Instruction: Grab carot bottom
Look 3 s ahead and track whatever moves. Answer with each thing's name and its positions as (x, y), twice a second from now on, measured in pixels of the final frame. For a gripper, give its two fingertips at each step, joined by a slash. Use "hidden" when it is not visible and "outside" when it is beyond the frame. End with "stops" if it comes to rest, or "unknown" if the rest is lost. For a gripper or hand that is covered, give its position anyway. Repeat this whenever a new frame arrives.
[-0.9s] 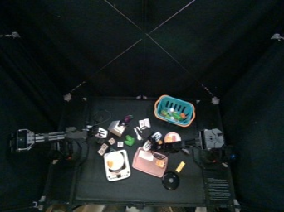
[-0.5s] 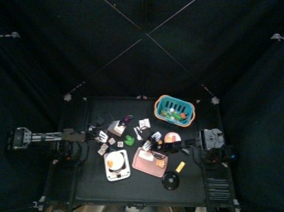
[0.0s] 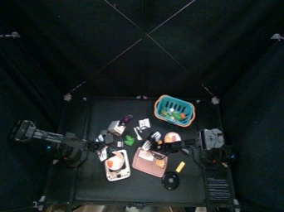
robot's left gripper: (114, 145)/(116, 155) (114, 155)/(113, 166) (113, 155)/(111, 165) (114, 155)/(112, 166) stops

